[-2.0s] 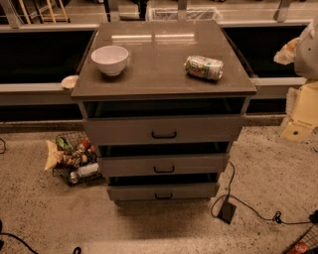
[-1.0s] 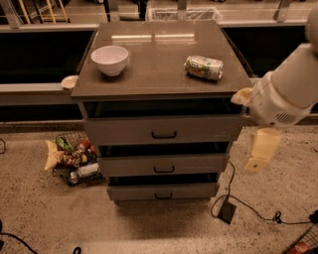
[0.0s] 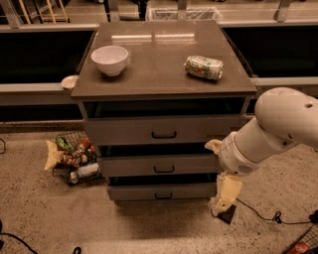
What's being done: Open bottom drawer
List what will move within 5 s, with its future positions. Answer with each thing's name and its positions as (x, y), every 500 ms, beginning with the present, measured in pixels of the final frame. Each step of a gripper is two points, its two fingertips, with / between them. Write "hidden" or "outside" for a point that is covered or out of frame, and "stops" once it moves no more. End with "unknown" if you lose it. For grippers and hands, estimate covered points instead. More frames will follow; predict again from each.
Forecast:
gripper with yellow fingers: (205, 146)/(217, 210) (203, 158)/(215, 218) (201, 171)/(214, 226) (198, 181)/(211, 232) (193, 185)/(206, 233) (188, 190)/(201, 235) (186, 192)/(199, 233) (187, 188)/(199, 227) (187, 184)/(199, 221) (184, 182)/(194, 219) (180, 180)/(190, 216)

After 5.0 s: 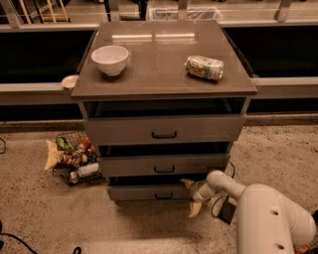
grey drawer with black handle: (163, 189) (163, 189) (163, 191) (163, 194) (163, 195) (163, 195) (163, 194) (163, 194) (163, 194) (163, 196) (163, 198)
gripper with yellow fingers: (180, 180)/(190, 216) (177, 182)/(183, 210) (176, 186)/(179, 203) (176, 193)/(178, 205) (176, 195)/(178, 205) (175, 193)/(178, 206) (173, 190)/(179, 212) (171, 188)/(182, 222) (170, 190)/(181, 223) (168, 195)/(177, 221) (166, 201)/(170, 216)

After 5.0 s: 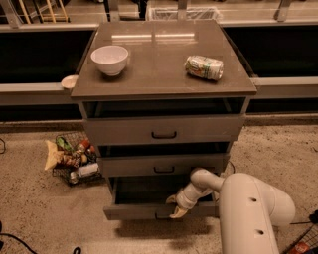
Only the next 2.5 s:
grey drawer with black handle: (163, 198) (164, 207) (164, 209) stops
gripper with yellow fingers: (166, 201)/(170, 216) (166, 218)/(169, 227) (165, 224)/(169, 233) stops

